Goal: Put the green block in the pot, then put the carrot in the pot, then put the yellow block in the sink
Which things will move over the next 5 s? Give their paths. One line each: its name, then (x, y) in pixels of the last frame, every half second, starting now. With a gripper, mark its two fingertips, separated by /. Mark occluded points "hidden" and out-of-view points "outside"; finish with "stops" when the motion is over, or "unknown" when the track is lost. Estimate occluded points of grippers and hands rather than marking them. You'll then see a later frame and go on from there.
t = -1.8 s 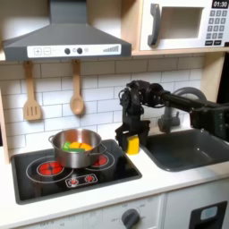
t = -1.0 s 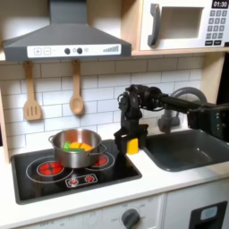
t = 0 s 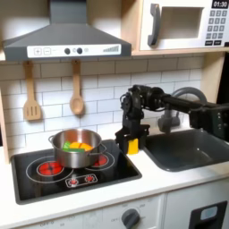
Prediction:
yellow block: (132, 145) (134, 144) (143, 129) (152, 138) (162, 148) (164, 152) (164, 154) (172, 158) (181, 161) (184, 167) (180, 170)
gripper: (125, 150)/(136, 146) (126, 148)/(138, 145) (135, 132)/(147, 128) (147, 141)/(160, 137) (154, 150)/(167, 146) (157, 154)/(170, 150) (157, 156)/(169, 152) (157, 156)/(169, 152) (171, 165)/(184, 163) (179, 170)/(192, 168) (170, 176)/(182, 173)

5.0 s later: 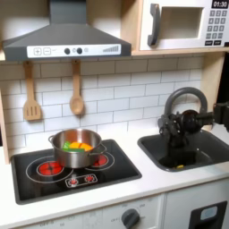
yellow block: (180, 170) (179, 168) (179, 167) (178, 166) (177, 162) (176, 159) (175, 160) (174, 162) (176, 166) hidden hidden
gripper: (170, 176)/(182, 173) (166, 174)/(179, 171) (165, 176)/(181, 172) (165, 171)/(182, 167) (165, 163)/(182, 159) (162, 160)/(179, 155) (160, 165)/(176, 160) (159, 165)/(175, 161) (161, 170)/(178, 167) (167, 175)/(184, 173) (169, 178)/(187, 176)

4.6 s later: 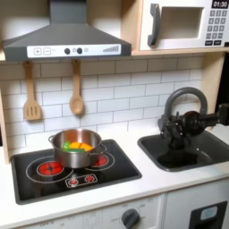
yellow block: hidden hidden hidden hidden (183, 169) hidden (184, 164) stops
gripper: (167, 176)/(184, 174) (170, 179)/(188, 176) (171, 179)/(188, 176) (174, 174)/(191, 173) (174, 171)/(191, 170) (176, 170)/(193, 169) (175, 165)/(193, 164) (176, 159)/(194, 159) (170, 154)/(188, 154) (158, 148)/(176, 146) (147, 135)/(165, 133)

